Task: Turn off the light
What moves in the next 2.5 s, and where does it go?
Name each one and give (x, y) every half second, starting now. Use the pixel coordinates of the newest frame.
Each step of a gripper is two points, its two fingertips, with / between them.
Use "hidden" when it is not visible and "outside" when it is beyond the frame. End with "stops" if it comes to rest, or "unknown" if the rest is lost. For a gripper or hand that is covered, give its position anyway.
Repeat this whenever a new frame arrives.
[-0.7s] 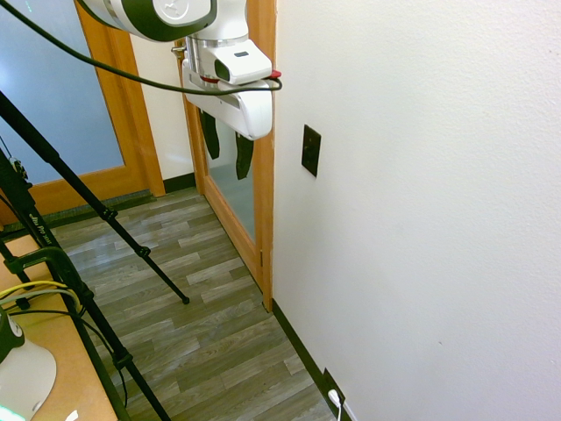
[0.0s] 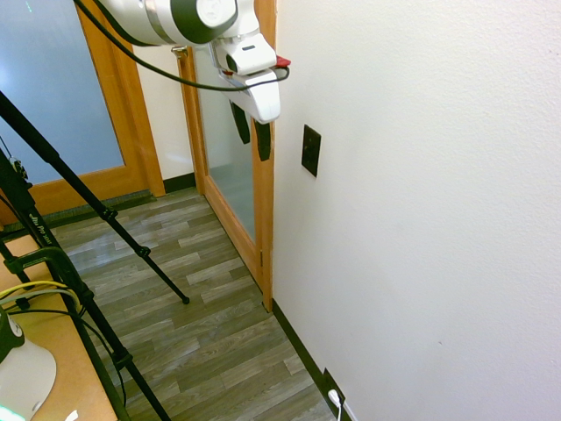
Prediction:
gripper: (271, 156)/(256, 142) (301, 152)/(292, 136) (313, 143)/(300, 130) (311, 145)/(298, 136) (311, 145)/(305, 140) (305, 148)/(305, 148)

